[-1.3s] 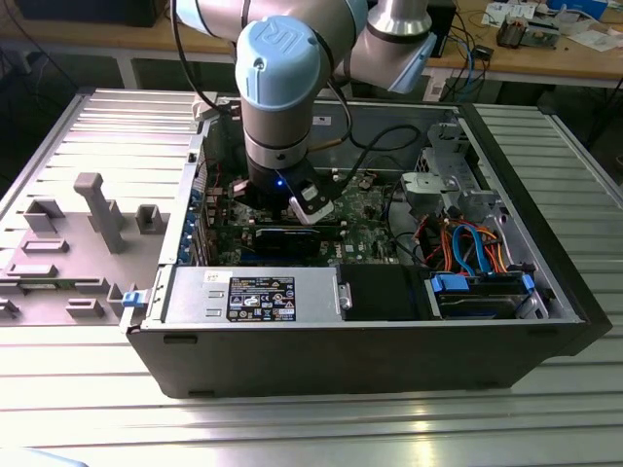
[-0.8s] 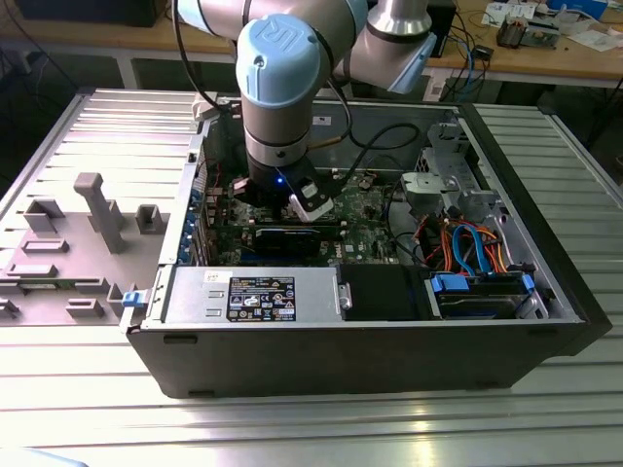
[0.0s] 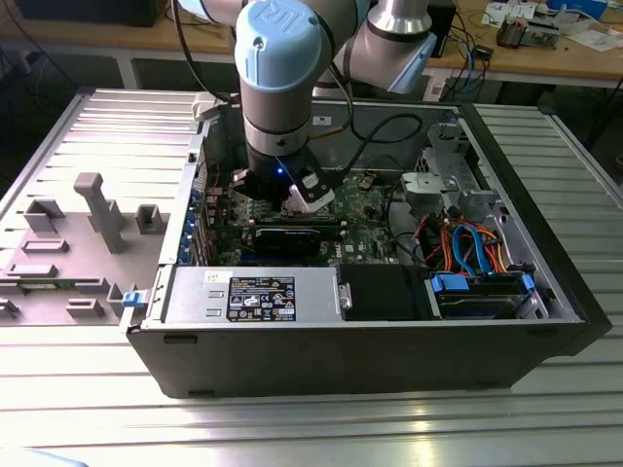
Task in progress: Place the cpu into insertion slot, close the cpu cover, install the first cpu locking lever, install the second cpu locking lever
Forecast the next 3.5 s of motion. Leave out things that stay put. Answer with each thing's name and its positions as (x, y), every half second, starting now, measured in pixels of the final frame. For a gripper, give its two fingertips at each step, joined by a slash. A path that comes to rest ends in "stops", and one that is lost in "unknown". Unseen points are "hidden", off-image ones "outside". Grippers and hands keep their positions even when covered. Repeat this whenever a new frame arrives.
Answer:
metal CPU socket cover: hidden (285, 198) (288, 198) (293, 198) (299, 199) (303, 201) stops
gripper: (277, 207)/(277, 207) (278, 209)/(277, 209) (279, 210)/(278, 210) (282, 208)/(281, 208) (286, 209)/(285, 209) (289, 210)/(289, 210) (293, 204)/(293, 204) (294, 197)/(293, 197)

